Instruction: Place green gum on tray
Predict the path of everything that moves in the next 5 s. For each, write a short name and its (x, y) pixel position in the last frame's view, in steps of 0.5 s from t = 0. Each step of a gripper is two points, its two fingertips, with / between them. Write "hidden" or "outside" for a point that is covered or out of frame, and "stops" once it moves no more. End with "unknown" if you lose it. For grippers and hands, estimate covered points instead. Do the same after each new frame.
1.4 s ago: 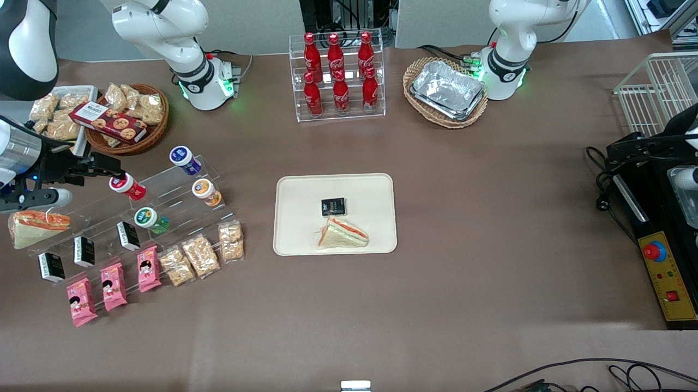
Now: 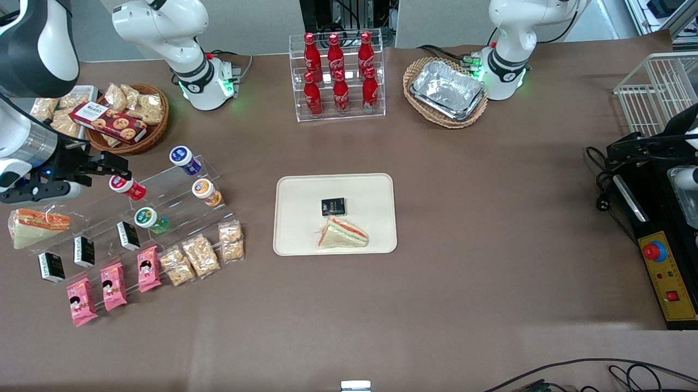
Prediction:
green gum bottle with white lid: (152, 221) (152, 221) (152, 221) (152, 221) (152, 221) (151, 222) (140, 213) (115, 196) (156, 193) (212, 193) (268, 193)
gripper: (94, 183)/(130, 177) (105, 196)/(140, 190) (119, 215)/(151, 207) (126, 222)/(156, 214) (129, 223)/(159, 215) (137, 223)/(155, 217) (126, 216)/(146, 210) (93, 196)/(115, 187) (135, 184)/(158, 178) (213, 178)/(235, 176) (258, 185)/(278, 185)

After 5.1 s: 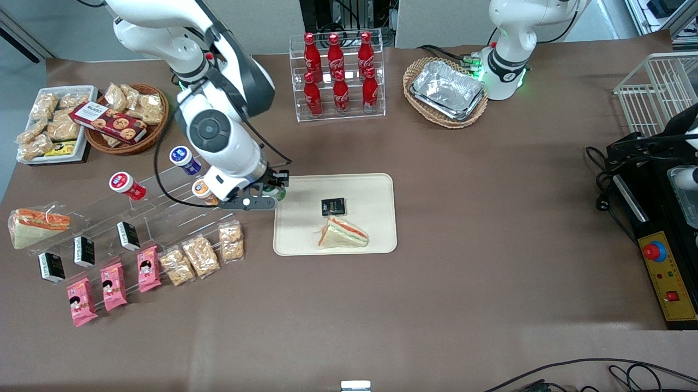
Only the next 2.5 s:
green gum bottle with white lid: (276, 193) (285, 201) (291, 208) stops
gripper: (261, 187)/(281, 186) (277, 198)/(295, 197) (279, 207)/(297, 207) (282, 210)/(300, 210) (276, 209)/(305, 210) (245, 217)/(276, 217)

